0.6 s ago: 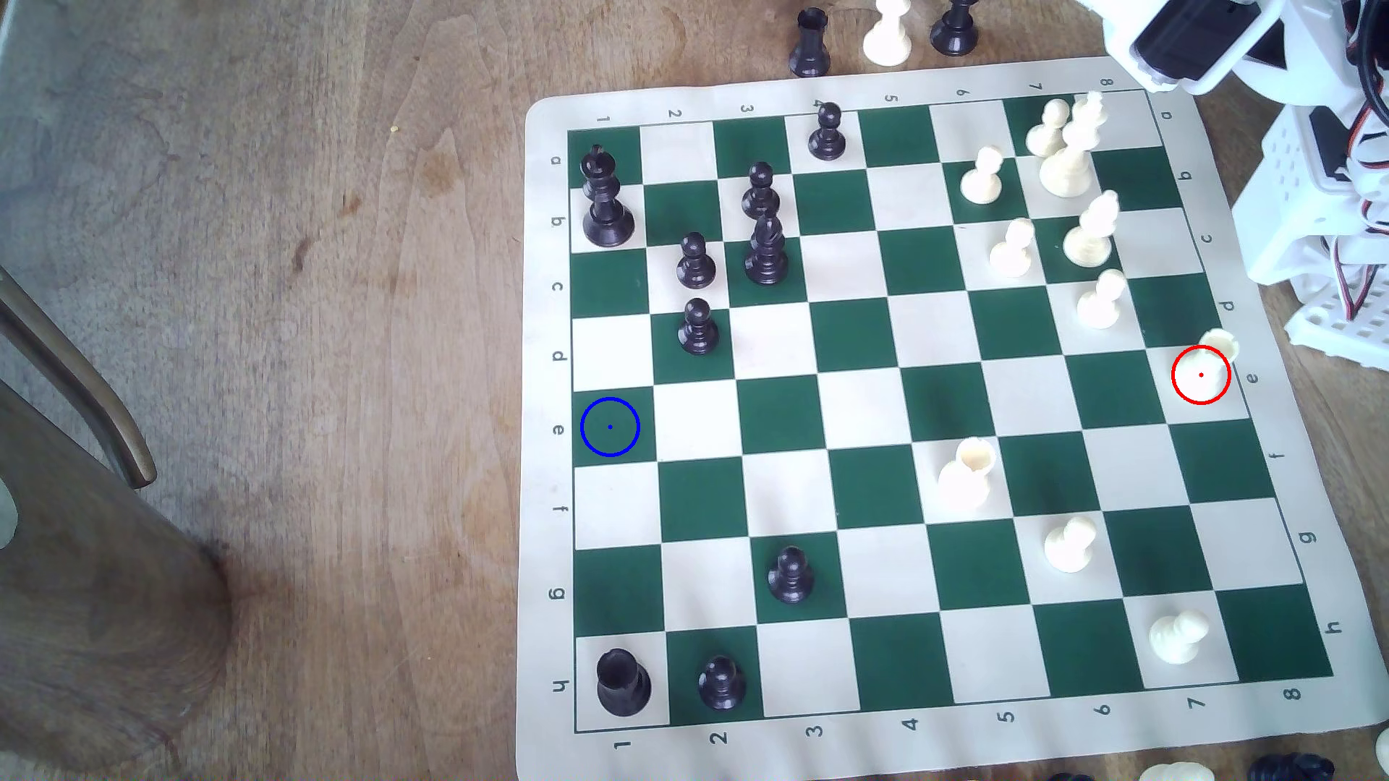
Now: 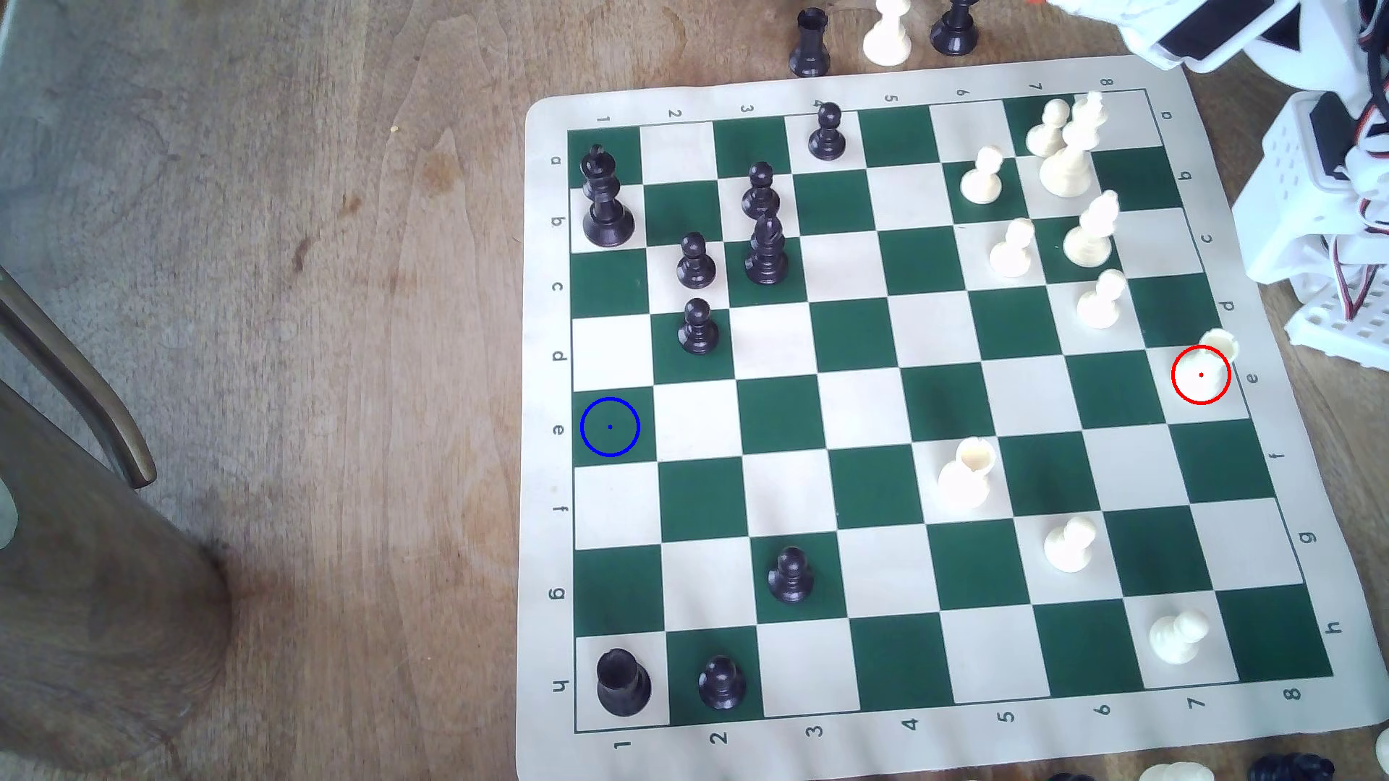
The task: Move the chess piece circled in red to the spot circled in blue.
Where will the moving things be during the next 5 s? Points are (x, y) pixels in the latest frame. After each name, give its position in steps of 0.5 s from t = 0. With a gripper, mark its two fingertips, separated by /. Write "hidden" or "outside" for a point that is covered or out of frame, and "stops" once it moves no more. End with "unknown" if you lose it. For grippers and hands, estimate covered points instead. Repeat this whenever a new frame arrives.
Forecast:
gripper: outside outside outside (1251, 32)/outside (1270, 288)/(1212, 220) (1239, 302)/(1199, 242) (1227, 311)/(1203, 265) (1224, 324)/(1208, 276) (1226, 349)/(1207, 293) (1216, 363)/(1200, 316) (1216, 365)/(1211, 350)

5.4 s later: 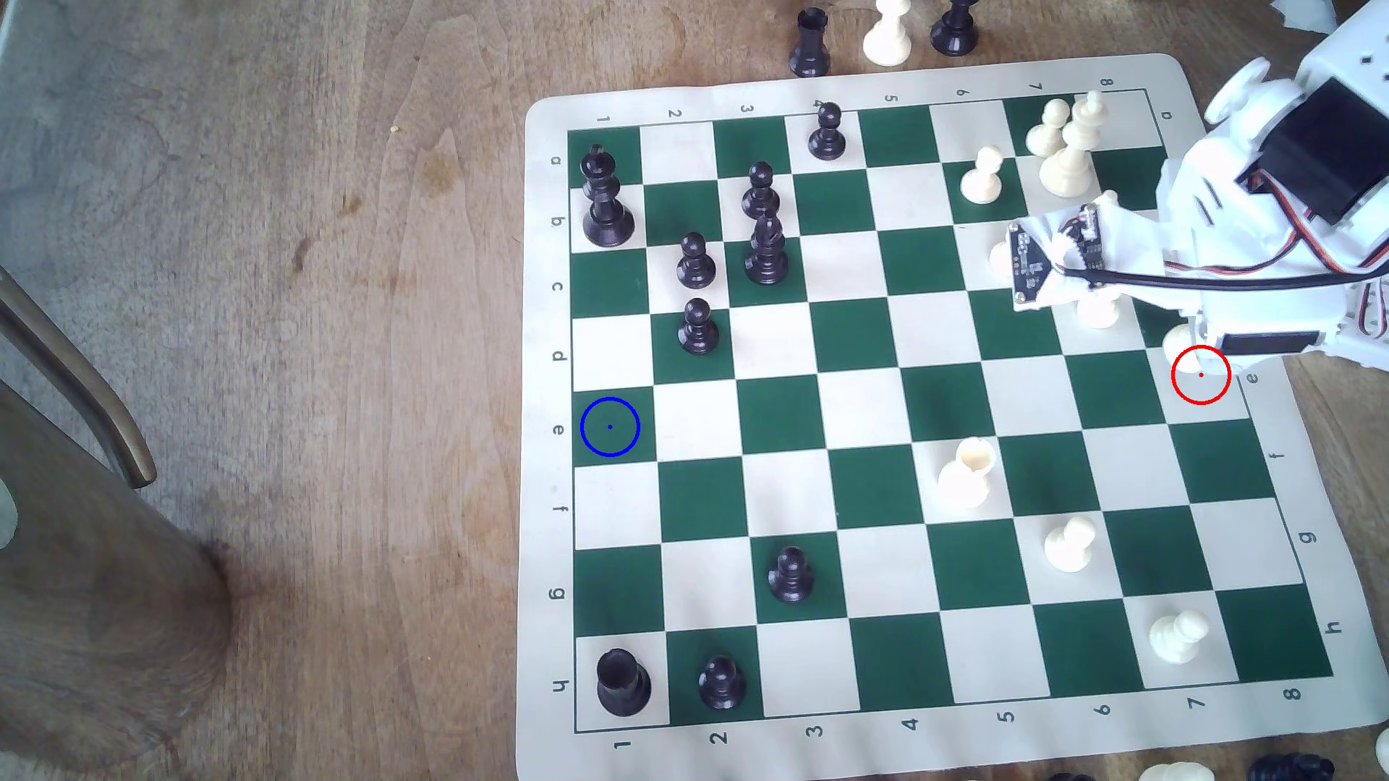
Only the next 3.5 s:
white rook: (1194, 338) (1004, 338) (815, 338) (625, 338) (608, 399) stops
gripper: (1213, 366)/(1208, 352) (1072, 302)/(1069, 287) (821, 297)/(822, 282) (640, 365)/(642, 351) (616, 420)/(615, 406) (622, 429)/(620, 415) (649, 427)/(647, 413) (635, 424)/(632, 393)

